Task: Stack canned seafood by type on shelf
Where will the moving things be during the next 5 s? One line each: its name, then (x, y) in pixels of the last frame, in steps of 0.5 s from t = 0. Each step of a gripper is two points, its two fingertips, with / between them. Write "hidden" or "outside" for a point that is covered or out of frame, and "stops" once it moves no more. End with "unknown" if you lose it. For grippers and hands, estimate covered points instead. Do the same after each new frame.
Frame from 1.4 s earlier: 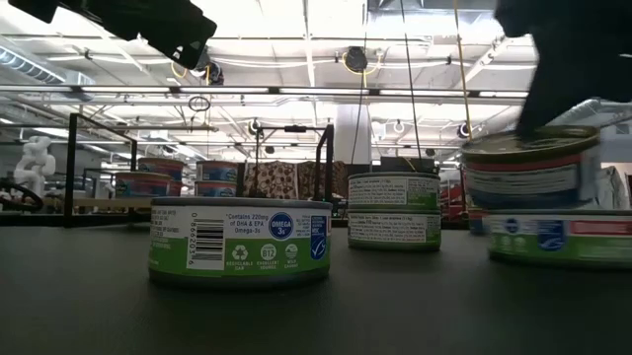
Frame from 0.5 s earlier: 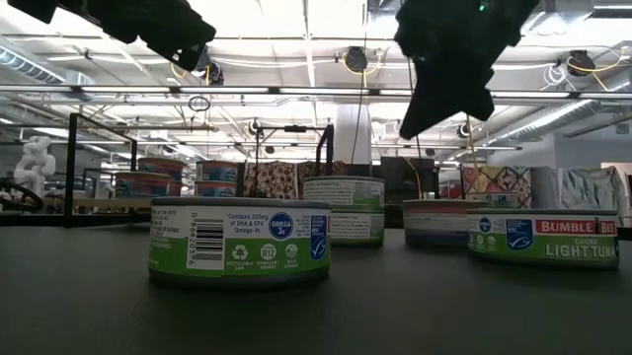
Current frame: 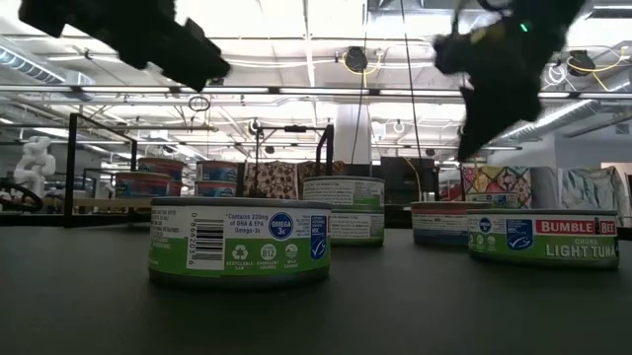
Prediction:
red and blue salmon can: (450, 224) (444, 224) (437, 223) (431, 223) hidden hidden hidden hidden hidden hidden hidden
green tuna can: (344, 194) (347, 193) (350, 192) (354, 191) (360, 190) stops
green tuna can: (344, 229) (347, 229) (350, 229) (353, 230) (360, 231) stops
left gripper: (219, 79)/(230, 68) (246, 122)/(256, 114) (272, 166)/(282, 159) (298, 209)/(308, 205) (292, 211)/(303, 208) (276, 212)/(290, 209) (285, 210)/(305, 202) (290, 203)/(315, 189) (288, 200)/(317, 181) (273, 215)/(306, 199) (268, 213)/(301, 198)
right gripper: (457, 159)/(463, 161) (463, 175)/(470, 177) (468, 190)/(477, 193) (474, 206)/(484, 209) (410, 205)/(420, 208) (389, 183)/(399, 187) (389, 206)/(399, 210) (394, 214)/(404, 218) (388, 208)/(398, 212) (377, 197)/(387, 203) (350, 201)/(360, 206)

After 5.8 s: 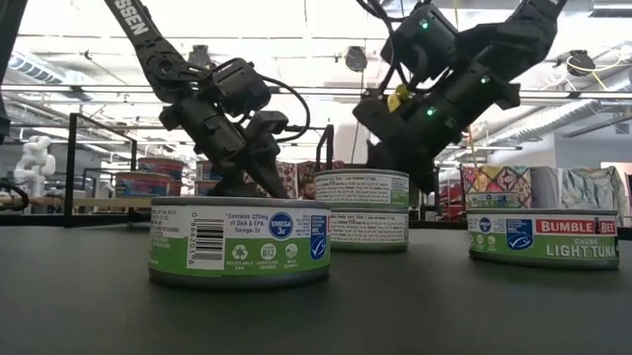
red and blue salmon can: hidden hidden (291, 186) (275, 170) (254, 149) (230, 159) (213, 178) (207, 185) stops
left gripper: (265, 211)/(290, 203) (259, 198)/(280, 191) (254, 186)/(271, 180) (240, 164)/(254, 158) (223, 140)/(235, 134) (203, 146)/(214, 142) (191, 163)/(200, 160) (186, 171)/(194, 168) (184, 174)/(194, 173) (194, 154)/(204, 148) (206, 110)/(213, 100)

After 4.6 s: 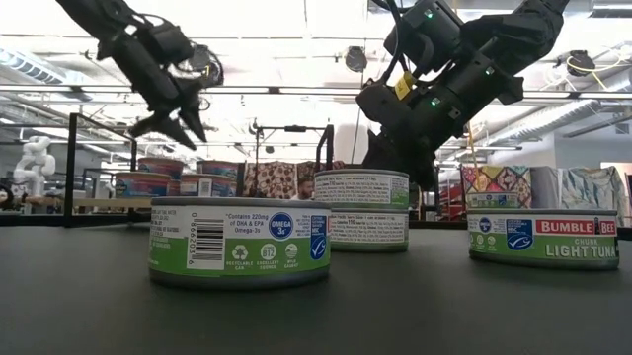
green tuna can: (493, 202) (493, 202) (493, 202) (493, 202) (493, 202) (493, 202) (493, 202) (493, 202) (474, 200) (449, 199) (447, 199)
red and blue salmon can: hidden hidden hidden hidden hidden hidden hidden hidden (474, 222) (450, 221) (448, 221)
left gripper: (196, 149)/(206, 142) (208, 101)/(214, 90) (204, 85)/(217, 79) (224, 109)/(235, 103) (269, 84)/(278, 77) (284, 71)/(292, 64) (302, 67)/(294, 51) (299, 67)/(290, 51) (295, 74)/(285, 58) (295, 72)/(286, 55) (284, 73)/(277, 58)
right gripper: (355, 177)/(365, 181) (355, 176)/(365, 180) (391, 145)/(400, 149) (444, 137)/(451, 141) (471, 160)/(477, 162) (462, 170)/(482, 173) (470, 178)/(509, 183) (471, 191)/(512, 192) (456, 189)/(497, 190) (431, 176)/(462, 186) (427, 169)/(458, 180)

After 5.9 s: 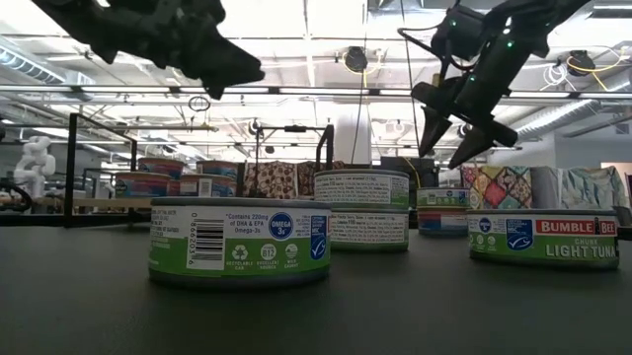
green tuna can: (443, 198) (443, 198) (443, 198) (443, 198) (443, 198) (443, 198) (443, 198) (437, 194) (430, 191) stops
red and blue salmon can: (444, 221) (444, 221) (444, 221) (444, 221) (444, 221) (444, 221) (444, 221) (439, 221) (433, 221) stops
left gripper: (265, 76)/(261, 63) (263, 78)/(259, 64) (261, 79)/(257, 66) (260, 81)/(255, 67) (261, 59)/(254, 42) (262, 56)/(255, 40) (270, 24)/(265, 3) (269, 20)/(262, 2) (268, 15)/(260, 1) stops
right gripper: (421, 157)/(449, 168) (410, 151)/(437, 160) (400, 144)/(425, 153) (389, 138)/(413, 146) (393, 139)/(415, 142) (408, 176)/(416, 178) (403, 197)/(416, 204) (401, 191)/(414, 195) (398, 185)/(412, 186) (397, 181)/(410, 179) (402, 176)/(413, 176)

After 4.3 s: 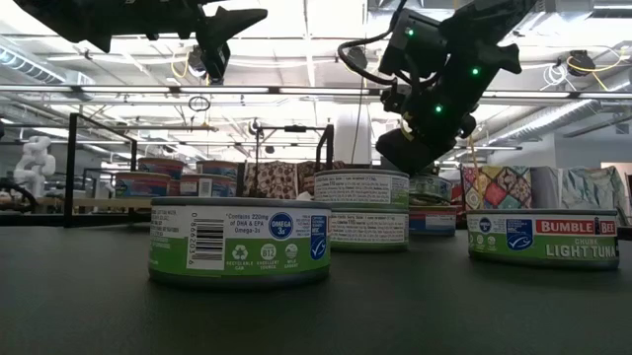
green tuna can: (426, 188) (423, 187) (436, 194) (467, 212) (485, 217) hidden hidden hidden hidden hidden hidden
left gripper: (268, 13)/(259, 0) (268, 13)/(259, 0) (268, 13)/(259, 0) (276, 35)/(272, 12) (309, 27)/(304, 5) (347, 46)/(344, 27) (382, 88)/(382, 72) (416, 129)/(420, 117) (411, 116)/(417, 106) (407, 104)/(414, 94) (352, 124)/(359, 113)
right gripper: (397, 181)/(411, 180) (396, 179)/(410, 177) (411, 172)/(419, 176) (445, 187)/(453, 192) (461, 196)/(469, 201) (467, 194)/(475, 198) (476, 190)/(484, 194) (485, 185)/(493, 189) (470, 179)/(477, 183) (455, 174)/(462, 177) (447, 196)/(457, 200)

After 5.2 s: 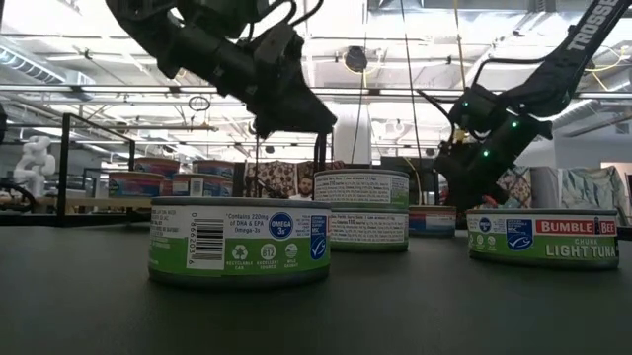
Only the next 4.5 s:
left gripper: (330, 132)/(337, 120) (307, 159)/(314, 149) (294, 175)/(301, 165) (295, 177)/(304, 163) (291, 187)/(301, 175) (287, 202)/(299, 189) (281, 206)/(294, 196) (277, 208)/(289, 201) stops
right gripper: (443, 205)/(454, 209) (414, 207)/(425, 211) (396, 207)/(406, 211) (394, 204)/(404, 208) (384, 211)/(394, 216) (362, 208)/(372, 213) (350, 204)/(359, 209) (351, 202)/(361, 207) (356, 198)/(366, 203) (361, 193)/(371, 198)

